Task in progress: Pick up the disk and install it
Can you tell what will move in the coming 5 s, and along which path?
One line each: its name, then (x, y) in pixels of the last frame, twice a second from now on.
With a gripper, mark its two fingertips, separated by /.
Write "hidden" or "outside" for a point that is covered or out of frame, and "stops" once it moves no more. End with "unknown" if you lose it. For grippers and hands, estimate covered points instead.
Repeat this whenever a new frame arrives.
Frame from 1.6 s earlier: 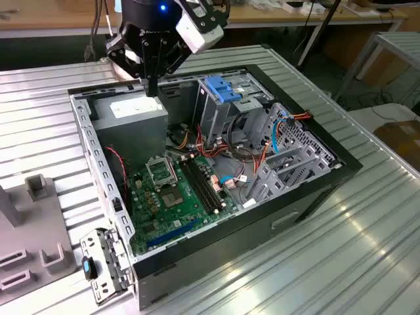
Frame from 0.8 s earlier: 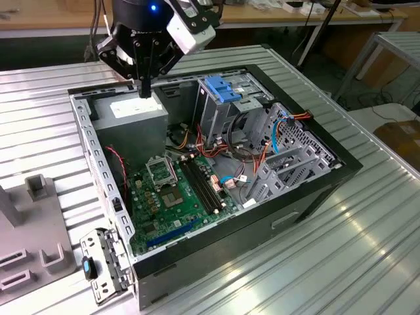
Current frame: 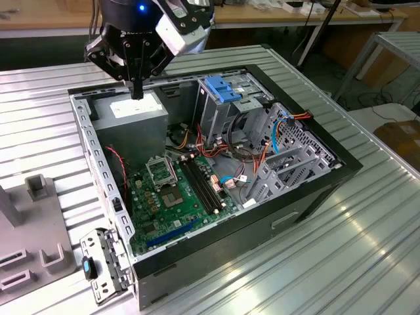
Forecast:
gripper: (139, 97)/(139, 97) (132, 99)/(131, 99) (126, 100)/(126, 100) (122, 101)/(121, 101) (117, 102)/(117, 102) (112, 103)/(112, 103) (106, 104)/(105, 104) (99, 105)/(98, 105) (92, 106)/(92, 106) (87, 107)/(87, 107) (80, 109)/(79, 109)

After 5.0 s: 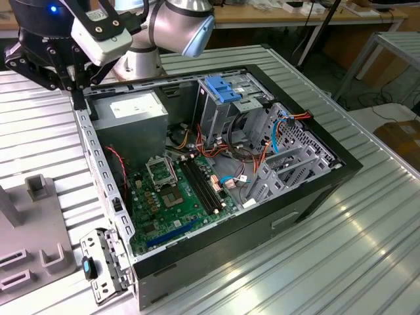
gripper: (80, 109)/(79, 109) (63, 110)/(63, 110) (52, 109)/(51, 109) (30, 111)/(30, 111) (9, 114)/(9, 114) outside outside outside outside outside outside

